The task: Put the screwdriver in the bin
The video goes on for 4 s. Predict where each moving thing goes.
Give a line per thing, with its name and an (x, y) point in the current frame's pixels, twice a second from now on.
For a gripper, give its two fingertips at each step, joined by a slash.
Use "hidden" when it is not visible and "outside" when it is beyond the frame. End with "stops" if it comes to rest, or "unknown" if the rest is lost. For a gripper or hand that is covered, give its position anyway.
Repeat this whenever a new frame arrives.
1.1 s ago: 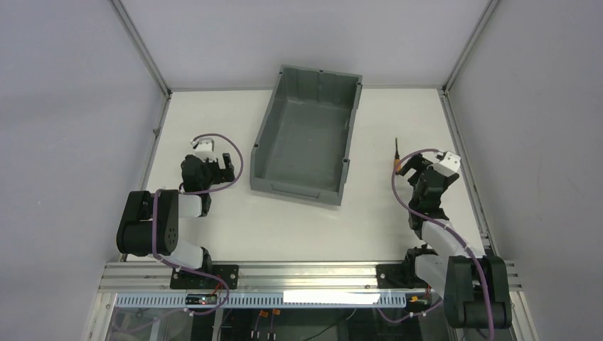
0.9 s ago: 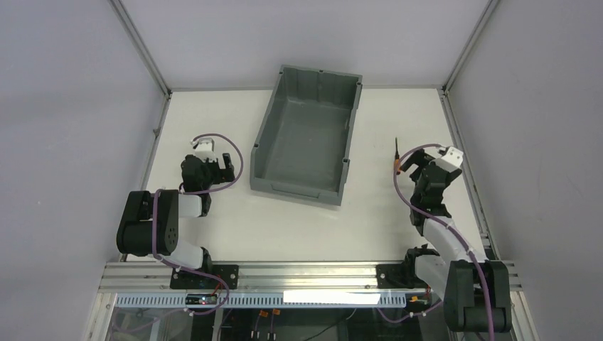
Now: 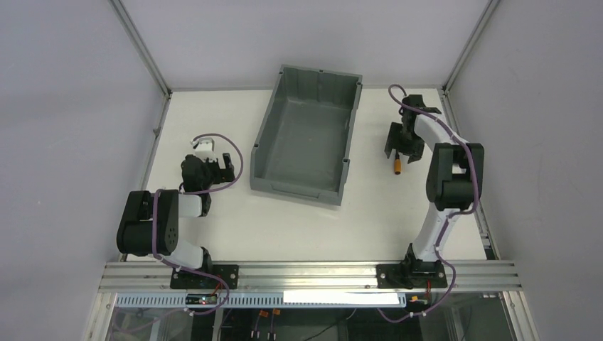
orange-handled screwdriver: (397, 156) (401, 148) (404, 107) (374, 71) (314, 119) (307, 138) stops
right gripper: (387, 157)/(409, 163) (396, 154)/(404, 156) (396, 118)/(403, 122) (362, 89)/(370, 94) (308, 128)/(316, 130) (302, 144)/(310, 146) (297, 144)/(314, 149) (341, 86)/(357, 99) (386, 143)/(401, 152)

